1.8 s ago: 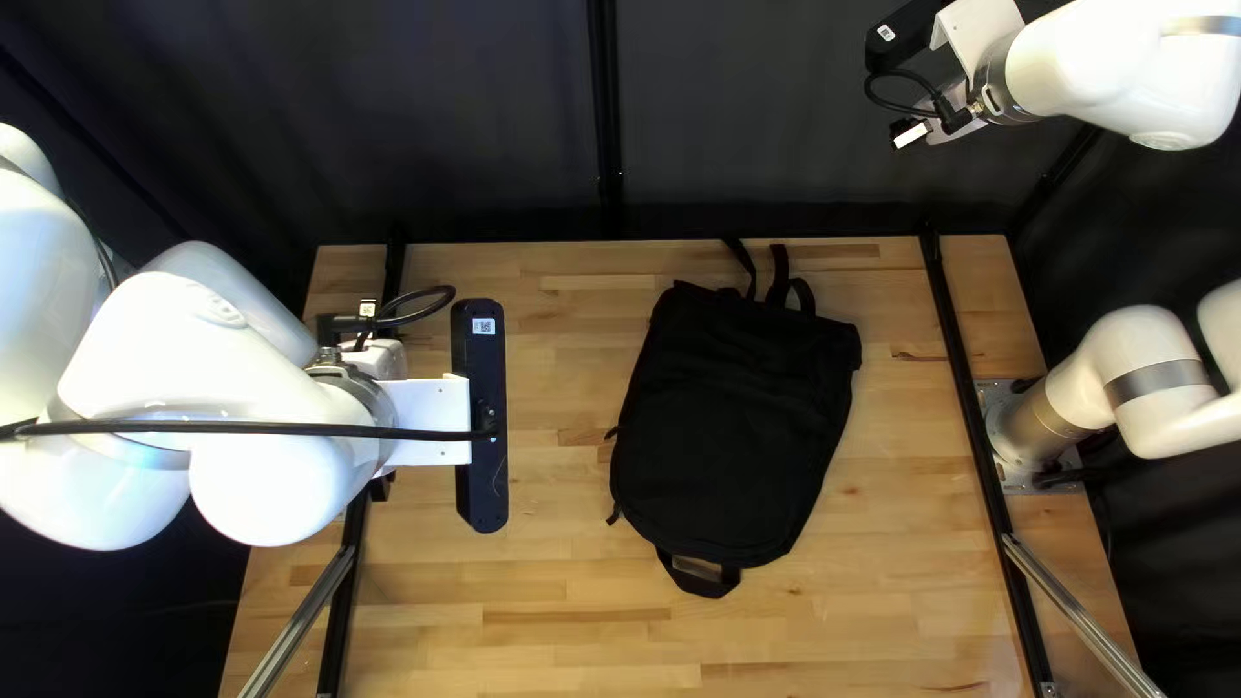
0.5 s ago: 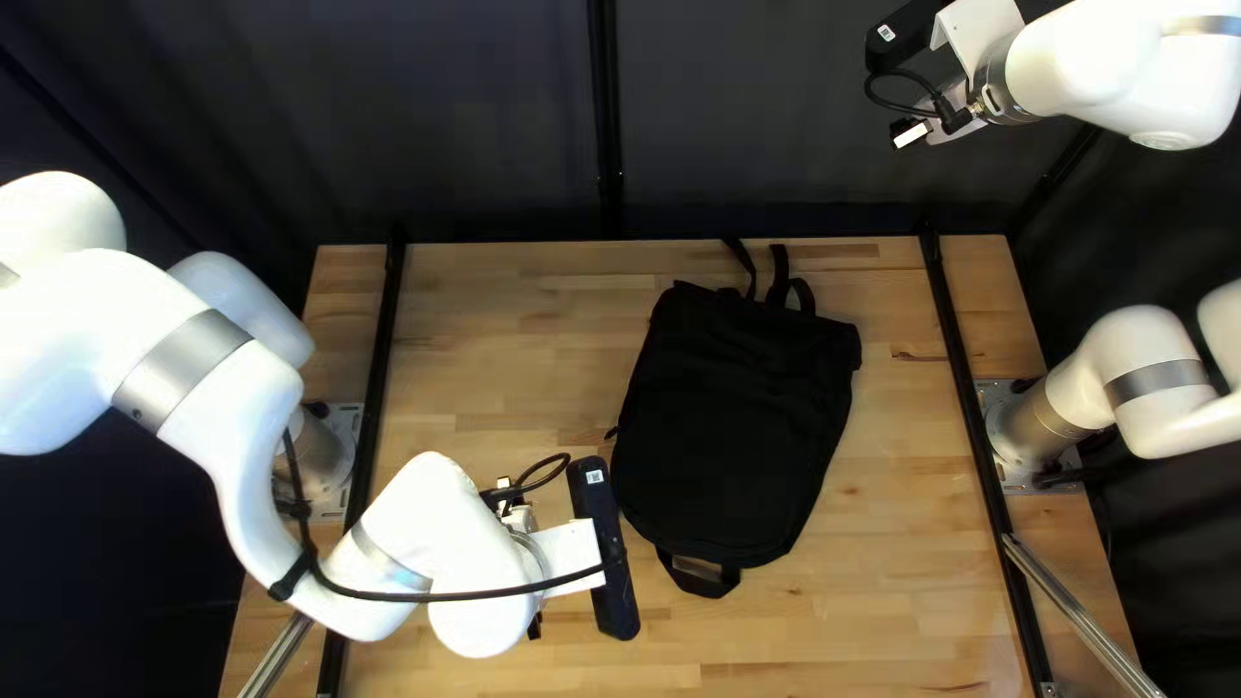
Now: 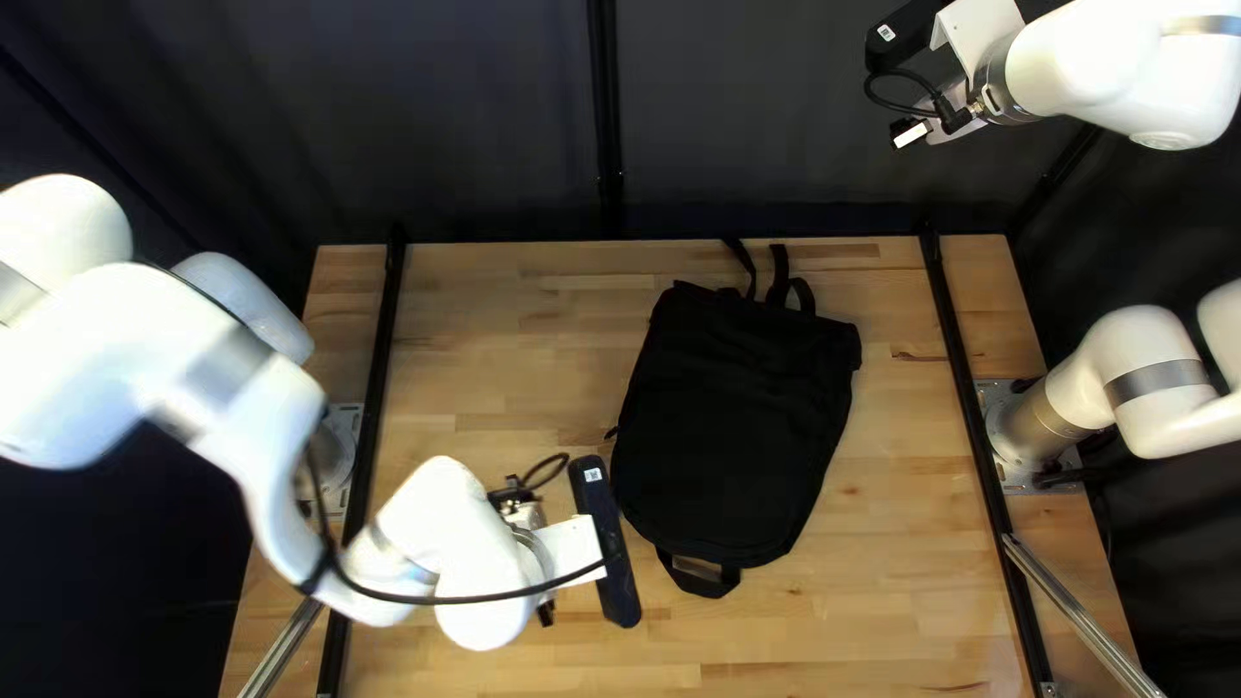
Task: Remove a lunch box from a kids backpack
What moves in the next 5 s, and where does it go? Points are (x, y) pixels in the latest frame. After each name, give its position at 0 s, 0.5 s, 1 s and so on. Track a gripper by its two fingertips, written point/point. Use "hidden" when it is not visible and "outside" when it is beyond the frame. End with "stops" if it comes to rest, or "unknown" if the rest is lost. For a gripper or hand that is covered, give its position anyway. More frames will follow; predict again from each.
black backpack: (731, 421) (731, 421) (731, 421) (731, 421) (736, 423) (731, 423) (718, 409) stops
robot's left gripper: (528, 503)/(545, 574) (581, 500)/(603, 562) (586, 482)/(613, 540) (609, 513)/(609, 513) (629, 541)/(629, 541) (580, 514)/(580, 514) (559, 451)/(559, 451) (544, 413)/(544, 413) (556, 426)/(556, 426) (554, 439)/(554, 439) (561, 442)/(561, 442)
robot's right gripper: (898, 135)/(966, 89) (898, 135)/(966, 89) (898, 135)/(966, 89) (898, 135)/(966, 89) (898, 135)/(966, 89) (898, 135)/(966, 89) (898, 135)/(966, 89) (898, 135)/(966, 89) (838, 175)/(900, 140) (746, 267)/(806, 249) (699, 313)/(759, 295)

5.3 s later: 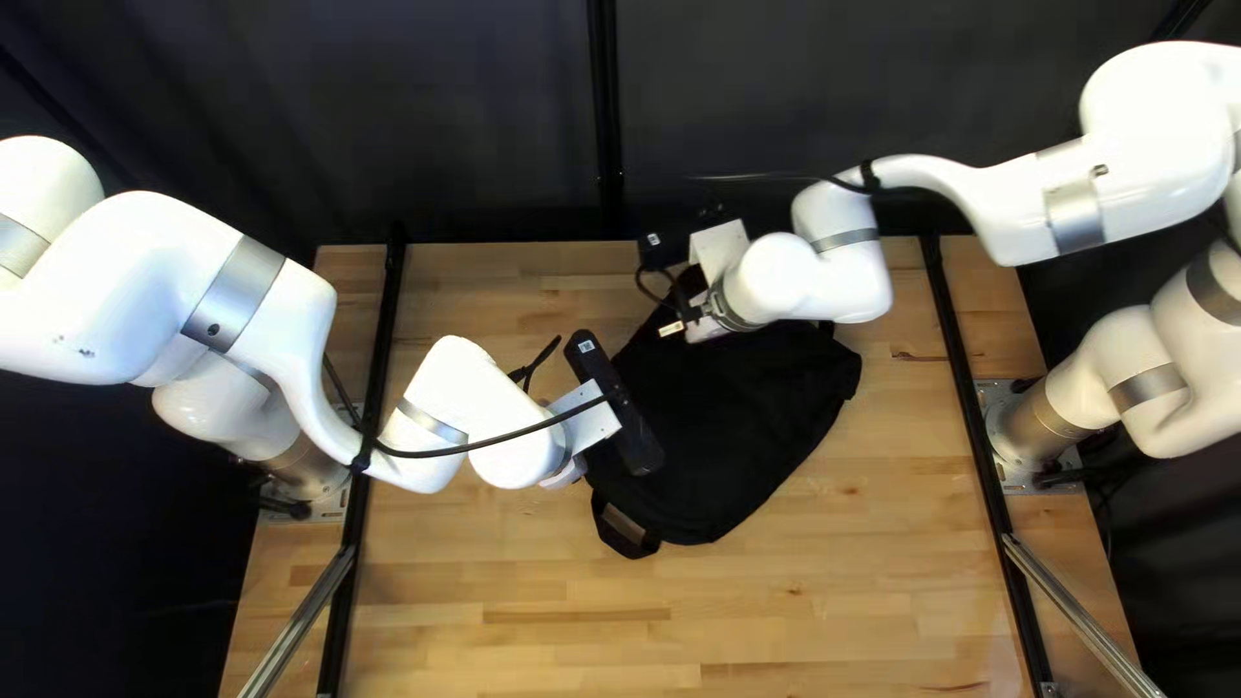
black backpack: (716, 401) (716, 401) (717, 400) (715, 394) (712, 384) (712, 378) (714, 373) (716, 370) (710, 367) (694, 363) (680, 363)
robot's left gripper: (560, 442)/(560, 442) (561, 443)/(561, 443) (562, 441)/(562, 441) (573, 456)/(573, 456) (597, 479)/(597, 479) (630, 494)/(630, 494) (672, 512)/(672, 512) (704, 527)/(704, 527) (697, 528)/(697, 528) stops
robot's right gripper: (676, 332)/(734, 311) (656, 340)/(710, 316) (673, 330)/(673, 330) (674, 318)/(674, 318) (673, 304)/(673, 304) (673, 303)/(673, 303) (674, 306)/(674, 306) (672, 308)/(672, 308) (671, 310)/(671, 310) (660, 308)/(660, 308) (619, 302)/(619, 302)

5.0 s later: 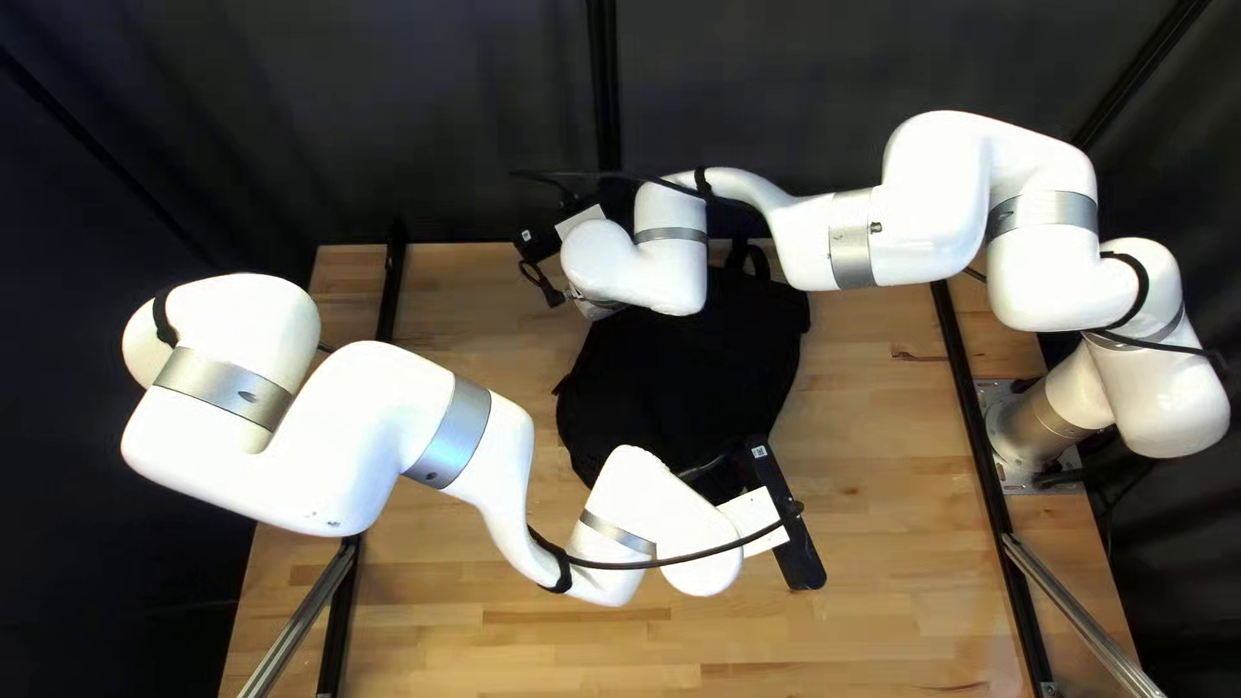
black backpack: (679, 363) (679, 367) (679, 372) (679, 372) (679, 378) (681, 382) (681, 382) (681, 382) (681, 382) (679, 388) (676, 396)
robot's left gripper: (700, 536)/(700, 536) (710, 521)/(710, 521) (715, 506)/(715, 506) (709, 483)/(738, 546) (696, 497)/(715, 569) (627, 502)/(634, 575) (567, 474)/(572, 543) (572, 438)/(572, 504) (581, 471)/(581, 472) (590, 467)/(590, 467) (602, 480)/(602, 480)
robot's right gripper: (619, 302)/(619, 302) (622, 310)/(622, 310) (618, 318)/(618, 318) (613, 319)/(613, 319) (590, 329)/(644, 303) (624, 298)/(682, 272) (707, 282)/(772, 265) (744, 327)/(812, 315) (769, 334)/(841, 319) (782, 346)/(852, 330) (779, 338)/(847, 325)

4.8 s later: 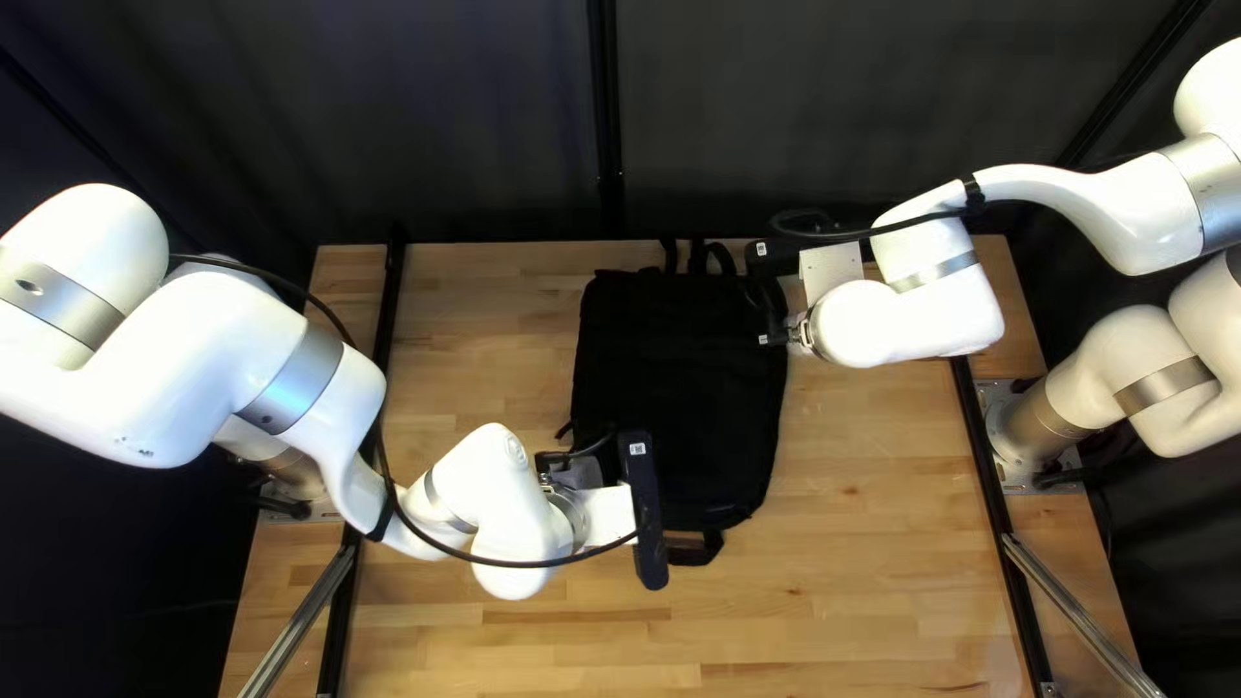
black backpack: (677, 396) (675, 396) (671, 390) (671, 390) (671, 390) (666, 389) (657, 386) (649, 382) stops
robot's left gripper: (597, 482)/(597, 482) (599, 464)/(599, 464) (587, 443)/(587, 443) (589, 441)/(589, 441) (590, 441)/(590, 441) (585, 445)/(585, 445) stops
robot's right gripper: (785, 336)/(853, 325) (791, 376)/(855, 357) (765, 476)/(818, 443) (728, 512)/(777, 473) (736, 504)/(736, 504) (733, 488)/(733, 488) (740, 476)/(740, 476) (754, 454)/(754, 454) (768, 424)/(768, 424) (759, 416)/(759, 416) (758, 418)/(758, 418)

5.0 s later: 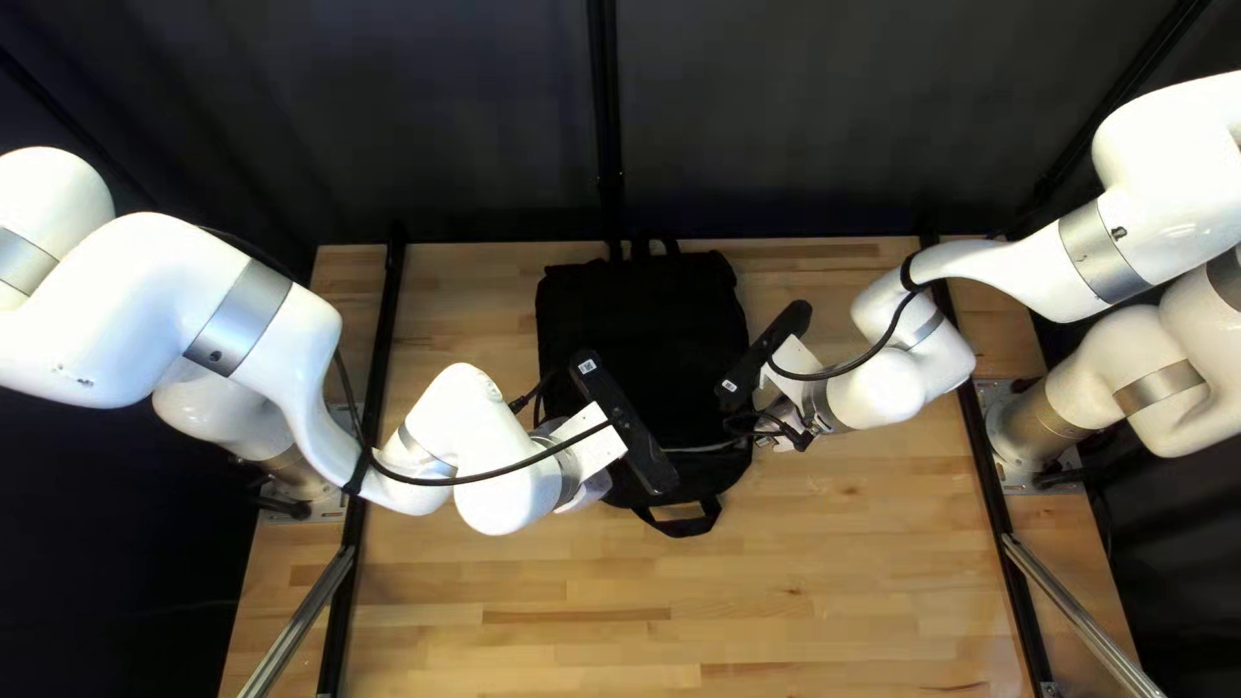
black backpack: (644, 378) (644, 378) (644, 378) (644, 378) (643, 380) (642, 389) (643, 403) (643, 417) (644, 425) stops
robot's left gripper: (583, 443)/(597, 463) (580, 441)/(604, 508) (625, 473)/(619, 539) (664, 479)/(664, 479) (654, 479)/(654, 479) (647, 510)/(647, 510) (647, 532)/(647, 532) (649, 542)/(649, 542) (651, 546)/(651, 546) (652, 539)/(652, 539) (640, 506)/(640, 506)

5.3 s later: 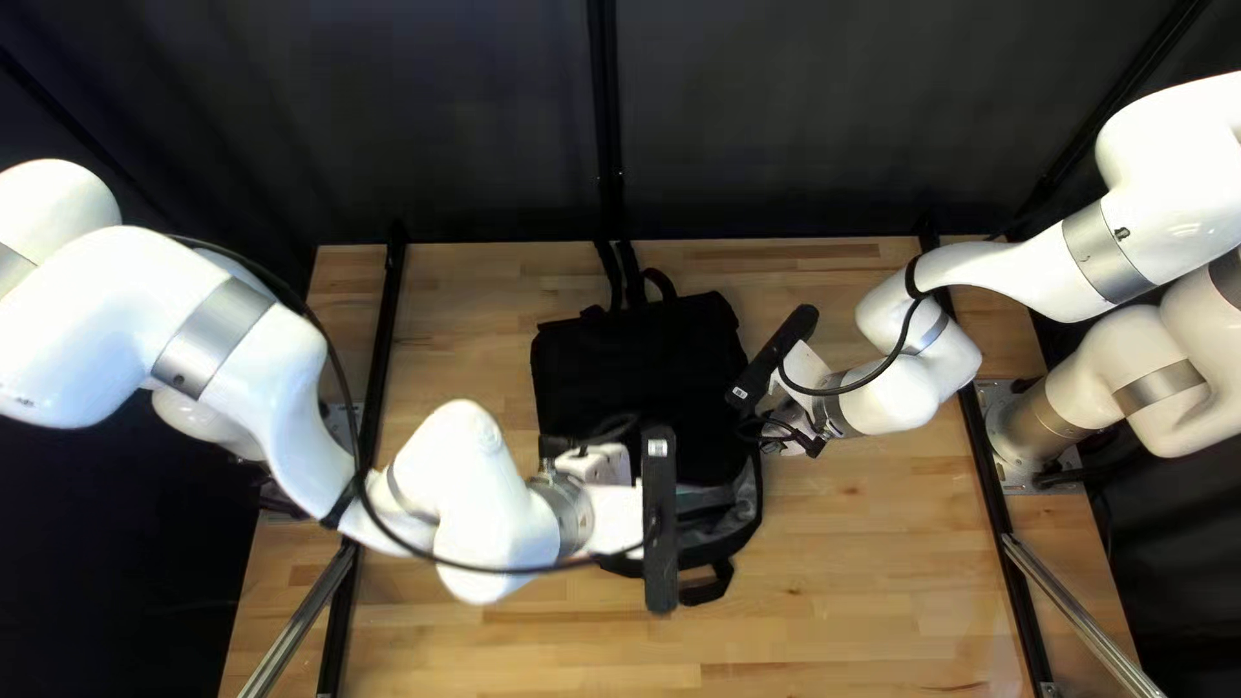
teal lunch box: hidden hidden (659, 456) (657, 453) (654, 448) (650, 443) stops
robot's left gripper: (634, 475)/(634, 475) (637, 431)/(637, 431) (635, 374)/(635, 374) (629, 333)/(629, 333) (626, 322)/(626, 322) (613, 314)/(613, 314) (612, 318)/(612, 318) (611, 317)/(611, 317) (616, 299)/(616, 299) (625, 308)/(625, 308) (625, 310)/(625, 310)

